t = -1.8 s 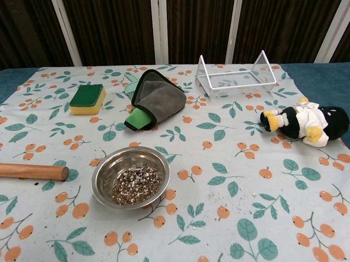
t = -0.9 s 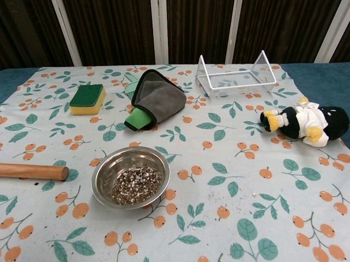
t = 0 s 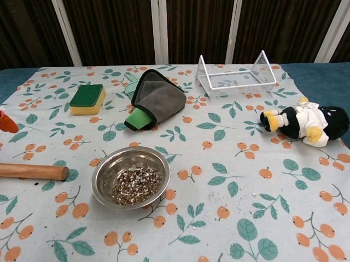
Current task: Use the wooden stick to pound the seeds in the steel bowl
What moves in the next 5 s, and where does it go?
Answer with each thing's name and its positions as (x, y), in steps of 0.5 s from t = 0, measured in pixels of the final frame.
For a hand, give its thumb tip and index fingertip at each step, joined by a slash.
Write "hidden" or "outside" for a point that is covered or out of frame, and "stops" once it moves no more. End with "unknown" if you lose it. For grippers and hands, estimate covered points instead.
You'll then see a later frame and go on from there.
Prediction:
wooden stick: (32, 171) (32, 171) (32, 171) (32, 171) (33, 170) (33, 171) (32, 154) (38, 108) (77, 64) (132, 65) (150, 83)
robot hand with orange fingertips: (0, 166)/(16, 131) (26, 175)/(41, 147) (37, 176)/(46, 155) (41, 179)/(46, 163) (48, 179)/(52, 164) (54, 176)/(55, 162) (56, 153)/(53, 139) (64, 90)/(58, 74) (99, 21)/(87, 7) (151, 24)/(140, 13) (167, 44)/(156, 30)

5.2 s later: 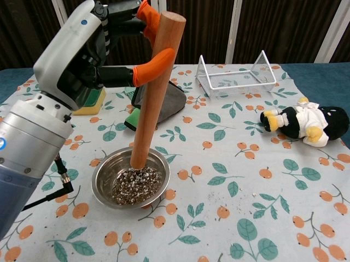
wooden stick: (156, 91) (151, 110) (145, 122) (141, 116) (116, 122) (103, 123) (123, 84) (132, 40) (85, 33) (19, 65) (15, 109)
steel bowl with seeds: (131, 177) (131, 177) (131, 177) (127, 179) (123, 180) (118, 182) stops
robot hand with orange fingertips: (173, 51)/(162, 37) (164, 73)/(153, 59) (156, 88)/(147, 73) (153, 83)/(143, 67) (122, 89)/(115, 70) (104, 90)/(98, 69) (128, 42)/(120, 27) (145, 0)/(137, 0) outside (32, 65)/(30, 45) (20, 117)/(21, 102)

